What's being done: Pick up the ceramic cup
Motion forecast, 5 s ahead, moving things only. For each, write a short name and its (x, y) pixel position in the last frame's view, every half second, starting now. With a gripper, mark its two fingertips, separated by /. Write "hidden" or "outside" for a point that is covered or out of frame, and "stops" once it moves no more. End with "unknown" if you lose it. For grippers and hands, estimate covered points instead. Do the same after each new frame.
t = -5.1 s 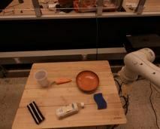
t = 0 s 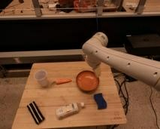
robot's right gripper: (96, 75)/(86, 61) (92, 74)/(80, 61) (88, 72)/(76, 61) (84, 71)/(71, 60) (82, 70)/(69, 60) (80, 69)/(66, 60) (77, 68)/(63, 59) (73, 68)/(59, 59) (69, 67)/(55, 59) (66, 68)/(51, 60) (61, 68)/(46, 61)

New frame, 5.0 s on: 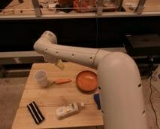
robot's right gripper: (61, 68)/(46, 61) (56, 69)/(41, 63) (55, 71)/(39, 64) (54, 72)/(38, 66) (53, 74)/(37, 69) (52, 75)/(37, 70) (52, 76)/(37, 71) (52, 77)/(36, 72) stops

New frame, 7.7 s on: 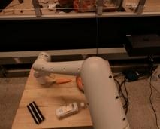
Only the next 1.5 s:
robot's right gripper: (52, 77)/(37, 73) (52, 77)/(37, 73) (51, 76)/(37, 73) (47, 76)/(41, 74)

